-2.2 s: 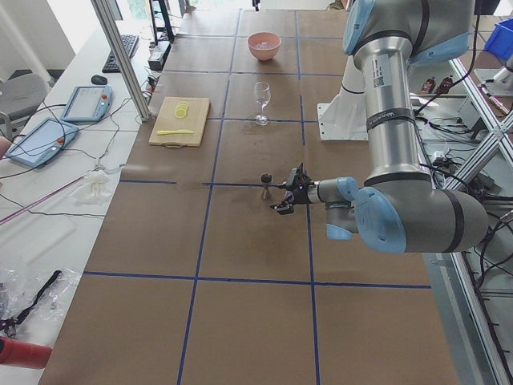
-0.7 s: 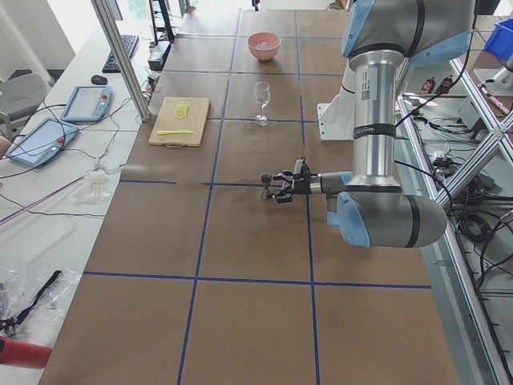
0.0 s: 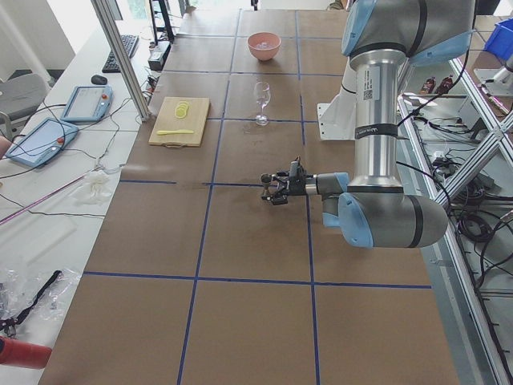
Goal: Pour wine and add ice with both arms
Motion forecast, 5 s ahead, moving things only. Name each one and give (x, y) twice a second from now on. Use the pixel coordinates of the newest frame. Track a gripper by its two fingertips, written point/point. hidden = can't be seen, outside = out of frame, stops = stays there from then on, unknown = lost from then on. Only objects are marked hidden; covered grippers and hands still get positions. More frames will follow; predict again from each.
steel jigger: (266, 186) (266, 186) (265, 185) (264, 184) (257, 178) (253, 170) (250, 151) (250, 124) (250, 100) (253, 91) (257, 86)
robot's left gripper: (262, 197)/(266, 180) (260, 197)/(263, 182) (259, 193)/(260, 185) (256, 188)/(257, 184) (249, 183)/(251, 179) (244, 180)/(246, 176) (242, 154)/(244, 151) (241, 126)/(243, 123) (242, 101)/(245, 100) (244, 92)/(246, 92) (250, 89)/(253, 90)

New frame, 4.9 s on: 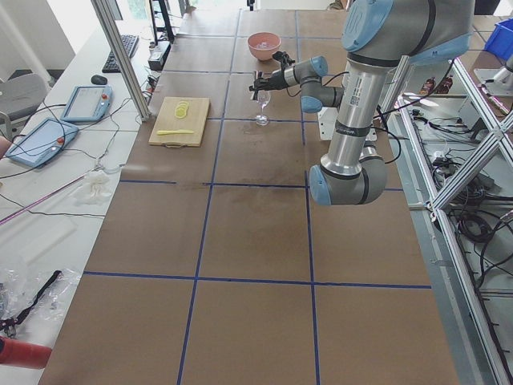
steel jigger: (256, 86) (258, 84) (258, 84) (258, 85) (257, 85) (257, 85) (256, 84) (255, 104) (253, 124) (251, 148) (250, 170)
robot's left gripper: (250, 90)/(252, 90) (251, 88)/(254, 89) (253, 91)/(256, 93) (253, 92)/(256, 95) (251, 92)/(254, 95) (251, 90)/(254, 94) (250, 88)/(253, 92) (244, 92)/(247, 94) (244, 115)/(247, 115) (245, 152)/(247, 149) (242, 184)/(244, 181)

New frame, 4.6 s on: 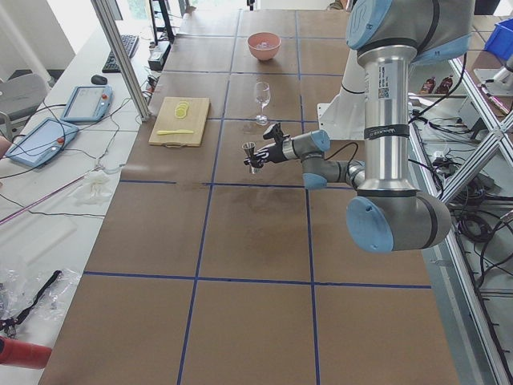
steel jigger: (251, 158) (250, 174) (249, 191) (251, 199) (255, 201) (258, 202) (260, 202) stops
robot's left gripper: (245, 163)/(247, 160) (242, 189)/(244, 185) (241, 201)/(242, 197) (245, 204)/(245, 200) (249, 203)/(250, 199) (251, 206)/(252, 202) (253, 207)/(254, 203) (254, 207)/(255, 203) (255, 209)/(256, 201) (258, 213)/(263, 195) (267, 216)/(274, 199)

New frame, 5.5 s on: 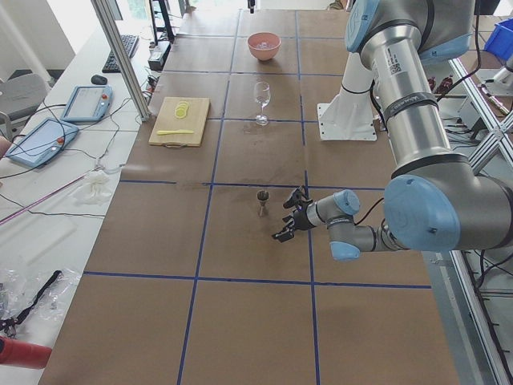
clear ice cube: (265, 46) (265, 46) (265, 46) (265, 46) (265, 46) (259, 43) (253, 39) (252, 53) (255, 68) (259, 83) (262, 100)
robot's left gripper: (272, 237)/(283, 222) (255, 248)/(270, 236) (219, 246)/(236, 232) (208, 237)/(224, 220) (208, 236)/(224, 218) (208, 236)/(225, 219) (210, 238)/(226, 221) (209, 238)/(226, 220) stops
robot's right gripper: (253, 15)/(251, 11) (255, 23)/(254, 18) (262, 38)/(261, 32) (266, 47)/(265, 41) (266, 49)/(265, 45) (265, 47)/(264, 46) (256, 42)/(255, 41) (246, 57)/(246, 56) (253, 76)/(254, 75) (258, 81)/(259, 81) (257, 78)/(261, 76)

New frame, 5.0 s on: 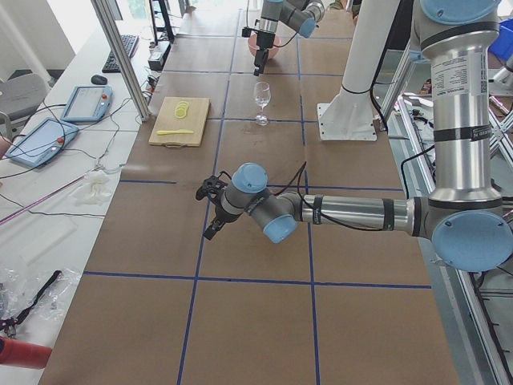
robot's left gripper: (208, 235)/(224, 217) (208, 239)/(224, 221) (197, 244)/(212, 224) (205, 244)/(218, 220) (217, 249)/(229, 225) (218, 267)/(230, 242) (223, 268)/(235, 243) (234, 272)/(241, 245) (227, 268)/(235, 241) (223, 265)/(232, 239) (222, 258)/(231, 232)
robot's right gripper: (256, 77)/(261, 75) (247, 54)/(250, 51) (241, 30)/(241, 25) (240, 21)/(238, 15) (240, 14)/(237, 8) (240, 13)/(237, 6) (246, 15)/(244, 8) (248, 15)/(245, 9) (246, 9)/(245, 3) (248, 10)/(246, 4) (250, 11)/(248, 5)

